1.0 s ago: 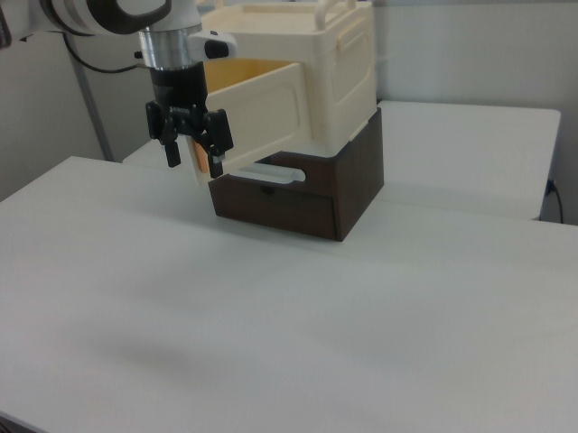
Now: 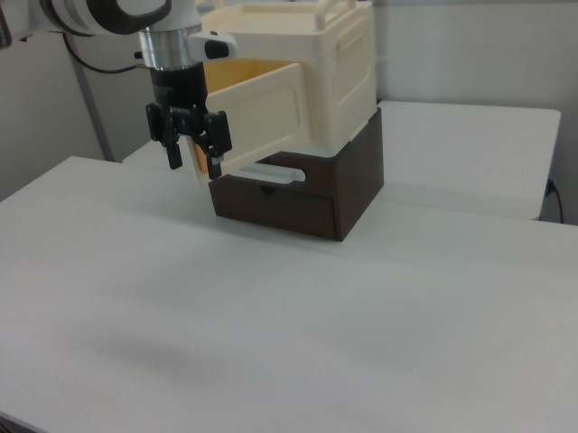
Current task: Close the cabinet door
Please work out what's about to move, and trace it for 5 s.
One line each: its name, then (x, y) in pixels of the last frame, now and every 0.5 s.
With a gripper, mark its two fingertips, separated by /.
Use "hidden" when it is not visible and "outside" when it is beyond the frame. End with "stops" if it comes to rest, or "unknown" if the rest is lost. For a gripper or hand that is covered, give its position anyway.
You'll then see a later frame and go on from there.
cream cabinet door with orange handle: (250, 122) (250, 122) (250, 122) (249, 121) (244, 117) (246, 111) (249, 103) (253, 96) stops
gripper: (216, 177)/(179, 168) (203, 179)/(188, 177) (204, 173)/(202, 173) (221, 156)/(218, 157) (224, 140)/(222, 141) (214, 106)/(211, 106) (218, 101)/(216, 101) (226, 86)/(223, 86) (219, 131)/(216, 130) (201, 171)/(196, 170) (230, 178)/(201, 172)

